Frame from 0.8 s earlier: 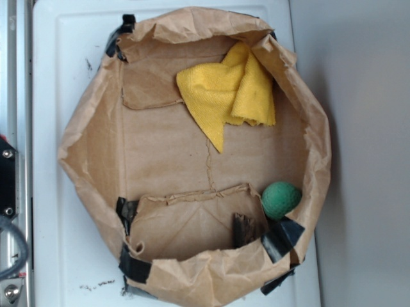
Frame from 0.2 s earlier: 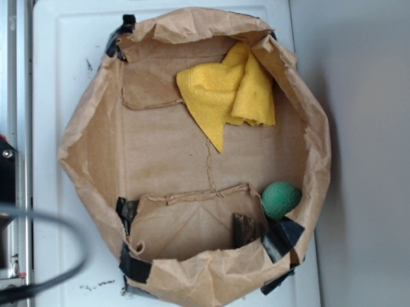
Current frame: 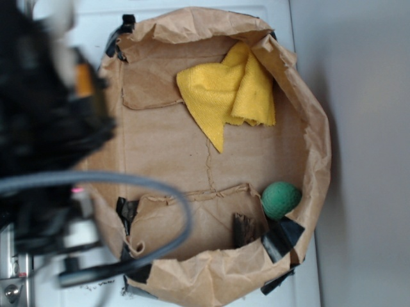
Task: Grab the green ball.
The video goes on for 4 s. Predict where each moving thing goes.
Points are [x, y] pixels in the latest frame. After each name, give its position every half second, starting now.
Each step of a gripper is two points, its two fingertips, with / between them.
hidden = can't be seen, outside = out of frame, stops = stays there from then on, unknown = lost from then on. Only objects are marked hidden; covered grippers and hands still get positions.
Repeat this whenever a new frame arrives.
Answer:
green ball: [281, 201] [281, 201] [281, 201] [281, 201] [284, 203] [287, 206] [288, 207] hidden [215, 175]
black robot gripper: [83, 214]/[99, 122] [157, 210]/[171, 122] [224, 221]/[234, 138] [232, 218]/[241, 143] [264, 221]/[269, 153] [275, 225]/[280, 167] [282, 226]/[287, 182] [259, 216]/[268, 178] [208, 195]/[220, 155]

